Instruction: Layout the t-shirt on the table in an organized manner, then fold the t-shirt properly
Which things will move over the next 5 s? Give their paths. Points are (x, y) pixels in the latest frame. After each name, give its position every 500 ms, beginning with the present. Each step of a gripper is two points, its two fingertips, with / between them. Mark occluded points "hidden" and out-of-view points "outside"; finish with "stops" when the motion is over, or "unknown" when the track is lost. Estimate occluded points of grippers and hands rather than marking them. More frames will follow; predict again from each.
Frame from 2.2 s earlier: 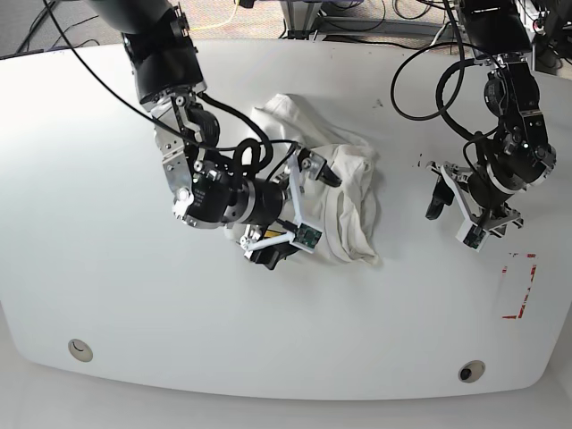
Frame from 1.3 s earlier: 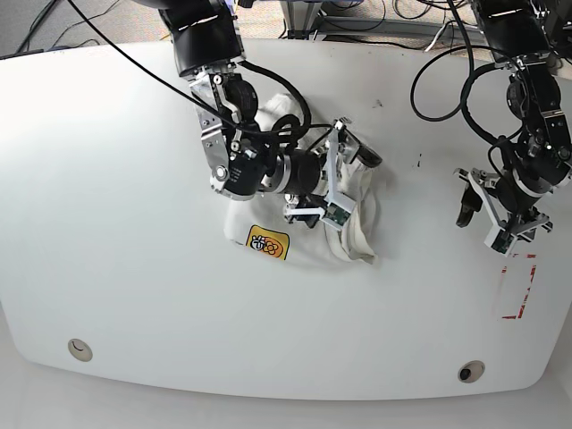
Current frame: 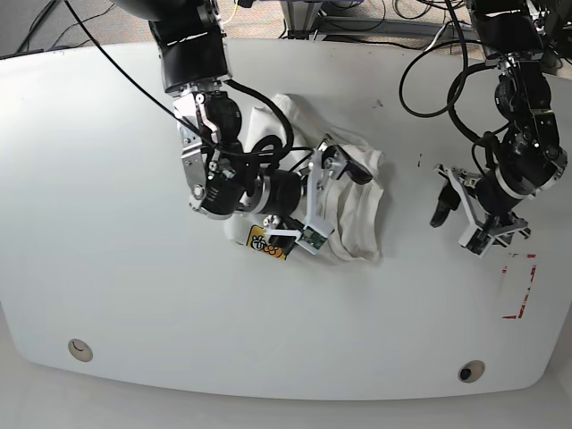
white t-shirt with yellow logo: (304, 186) (304, 186) (304, 186) (305, 186) (306, 186) (307, 187) (307, 187) (314, 182) (330, 183) (345, 190) (345, 191)
robot's left gripper: (451, 247)/(425, 229) (377, 267)/(351, 248) (339, 219)/(317, 201) (407, 203)/(387, 185) (404, 231)/(381, 211) (393, 225)/(370, 204) (324, 218)/(308, 204) (318, 180)/(305, 169) (370, 194)/(359, 182) (363, 228)/(353, 213) (308, 227)/(296, 211)
robot's right gripper: (361, 185)/(327, 230) (259, 216)/(228, 246) (225, 230)/(194, 254) (225, 223)/(194, 246) (251, 236)/(219, 256) (251, 229)/(220, 240) (265, 232)/(243, 245) (264, 210)/(252, 217) (277, 164)/(266, 174) (301, 163)/(289, 175) (242, 199)/(229, 211)

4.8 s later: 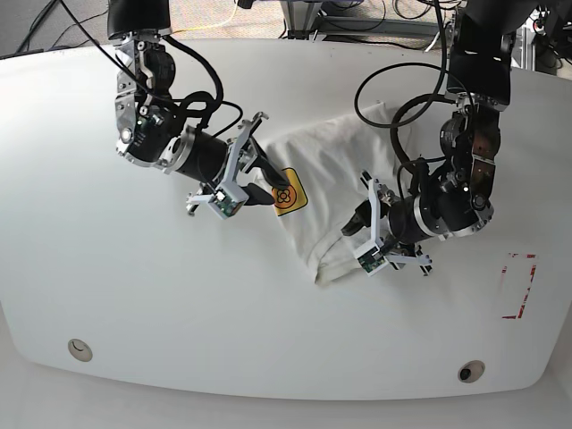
white t-shirt with yellow logo: (345, 190) (346, 192) (385, 188) (449, 182) (493, 178) (509, 176) (524, 174) (536, 171) (538, 169) (539, 168) (543, 166)
robot's left gripper: (342, 247)/(330, 231) (283, 223)/(266, 213) (325, 205)/(309, 202) (409, 189)/(395, 186) (459, 171)/(446, 164) (441, 181)/(427, 173) (447, 147)/(433, 142) (491, 134)/(477, 129) (492, 182)/(476, 174) (525, 196)/(510, 192) (534, 179)/(521, 176)
robot's right gripper: (278, 191)/(266, 204) (213, 210)/(200, 221) (193, 205)/(180, 215) (197, 201)/(184, 211) (203, 200)/(189, 210) (203, 200)/(189, 210) (203, 200)/(189, 210) (204, 200)/(190, 210) (204, 200)/(190, 210) (206, 201)/(192, 210) (211, 195)/(197, 205)

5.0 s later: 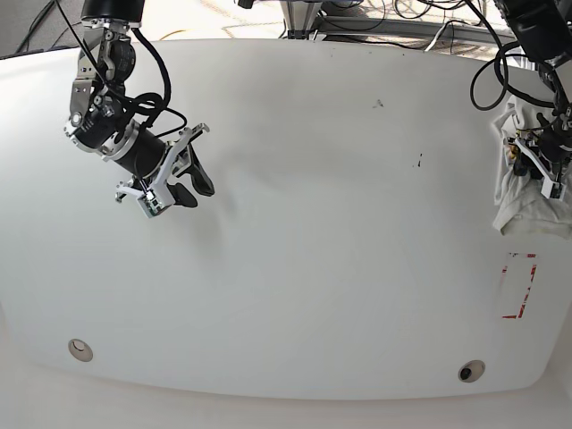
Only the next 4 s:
white t-shirt with yellow logo: (543, 166) (558, 156) stops
robot's left gripper: (534, 179)/(521, 176) (552, 170)/(539, 168) (507, 222)/(492, 216) (426, 233)/(411, 228) (396, 140)/(381, 133) (411, 33)/(398, 25) outside outside (395, 4)/(384, 1)
robot's right gripper: (211, 195)/(197, 205) (221, 190)/(208, 201) (208, 220)/(193, 230) (192, 211)/(176, 219) (181, 117)/(165, 123) (182, 16)/(167, 21) outside outside outside

